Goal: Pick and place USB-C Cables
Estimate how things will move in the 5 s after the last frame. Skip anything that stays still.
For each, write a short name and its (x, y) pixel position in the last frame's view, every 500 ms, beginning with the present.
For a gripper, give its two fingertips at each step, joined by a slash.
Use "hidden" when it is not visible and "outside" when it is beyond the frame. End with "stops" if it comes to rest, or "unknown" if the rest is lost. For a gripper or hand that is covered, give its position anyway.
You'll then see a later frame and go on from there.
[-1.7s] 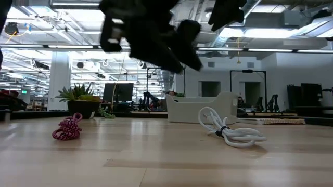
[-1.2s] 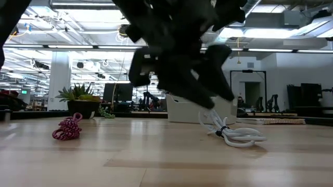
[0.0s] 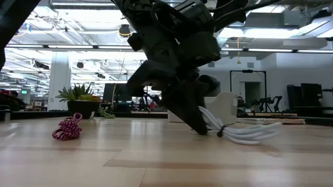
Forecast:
white coiled USB-C cable: (237, 128) (185, 113) hidden hidden hidden hidden hidden hidden hidden hidden hidden
robot's left gripper: (199, 135)/(198, 136) (164, 112)/(164, 112) (139, 82)/(138, 82) (125, 21)/(125, 21) outside (129, 6)/(129, 6) (136, 10)/(136, 9) (144, 14)/(144, 14) (152, 15)/(151, 14) (153, 22)/(153, 21) (155, 51)/(154, 37)
robot's right gripper: (211, 27)/(215, 32) (212, 28)/(215, 32) (210, 27)/(213, 32) (187, 32)/(191, 38) (165, 25)/(169, 33) (149, 6)/(152, 20) outside/(149, 12) (142, 0)/(147, 16) (143, 7)/(148, 20) (146, 15)/(146, 16) (160, 33)/(160, 34)

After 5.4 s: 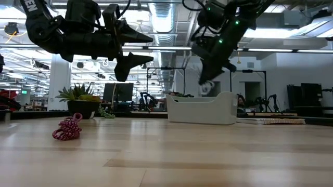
white coiled USB-C cable: (203, 82) (204, 82) (205, 84) (207, 89) (207, 95) (207, 101) (207, 102) hidden hidden hidden hidden
robot's left gripper: (154, 58)/(153, 42) (153, 60)/(153, 46) (153, 60)/(153, 46) (153, 61)/(153, 48) (152, 65)/(153, 52) (151, 68)/(153, 55) (151, 68)/(153, 55) (151, 68)/(153, 55) (155, 56)/(154, 41) (162, 6)/outside outside
robot's right gripper: (199, 84)/(199, 84) (204, 87)/(204, 87) (204, 87)/(205, 87) (207, 98)/(208, 98) (213, 109)/(213, 108) (210, 110)/(211, 109) (210, 112)/(212, 111) (206, 109)/(211, 108) (204, 59)/(211, 64) (227, 5)/(230, 17) (235, 1)/(236, 15)

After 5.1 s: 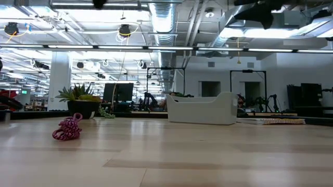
robot's left gripper: outside (96, 1)/outside (95, 27)/(94, 15) (102, 30)/(101, 18) (102, 31)/(101, 18) (102, 31)/(101, 18) (103, 24)/(101, 9) (103, 22)/(101, 7) (105, 18)/(103, 4) (99, 22)/(93, 1) (74, 45)/(59, 24)
robot's right gripper: (234, 4)/(235, 18) outside/(229, 11) outside/(227, 8) outside/(226, 9) outside/(228, 6) outside/(228, 2) outside outside outside outside outside/(222, 3)

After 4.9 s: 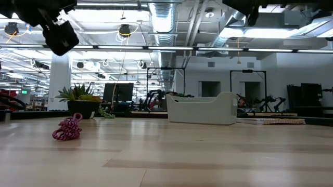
red braided USB-C cable: (68, 128) (68, 128) (69, 128) (74, 126) (81, 118) (100, 73) (109, 10) (107, 0) (127, 1) (131, 0) (133, 1)
robot's left gripper: (74, 35)/(60, 11) (81, 82)/(59, 75) (81, 121)/(48, 126) (74, 139)/(57, 141) (78, 131)/(77, 131) (105, 76)/(105, 76) (125, 4)/(125, 3) outside outside outside outside
robot's right gripper: outside/(222, 2) outside/(221, 1) outside/(221, 1) outside/(221, 3) outside/(221, 3) outside/(221, 8) (216, 3)/(215, 19) (204, 16)/(206, 30) (174, 7)/(178, 20) outside/(161, 8) outside

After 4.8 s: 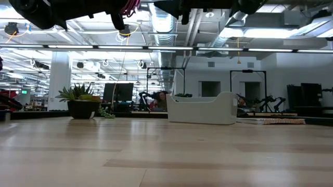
red braided USB-C cable: (132, 0) (135, 2) (135, 2) (137, 1) (145, 6) (148, 9) (152, 16) (158, 27) (170, 48) (194, 77) (202, 81)
robot's left gripper: outside outside outside outside (156, 2)/(156, 1) (156, 3)/(156, 3) (157, 13)/(158, 10) (156, 37)/(158, 26) (153, 51)/(156, 41) (147, 67)/(151, 59) (144, 72)/(149, 64)
robot's right gripper: outside/(155, 5) outside outside outside outside outside (152, 4)/(153, 5) (157, 23)/(158, 24) (165, 40)/(166, 40) (186, 72)/(186, 73) (194, 74)/(195, 74)

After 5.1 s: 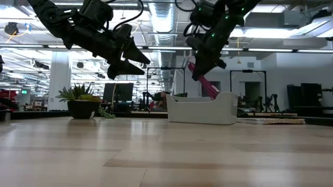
red braided USB-C cable: (204, 82) (202, 91) (203, 91) (202, 93) (200, 100) hidden hidden hidden hidden hidden hidden
robot's left gripper: (144, 73)/(149, 64) (144, 74)/(149, 65) (142, 76)/(148, 67) (142, 76)/(148, 67) (142, 76)/(147, 68) (141, 78)/(147, 70) (140, 56)/(144, 45) (122, 17)/(122, 2) (97, 14)/outside (101, 25)/(101, 12) (102, 32)/(102, 19)
robot's right gripper: (193, 78)/(194, 78) (194, 94)/(194, 94) (197, 95)/(198, 95) (195, 97)/(196, 97) (193, 106)/(195, 106) (187, 103)/(193, 105) (184, 52)/(189, 58) outside/(204, 6) outside outside outside/(239, 3)

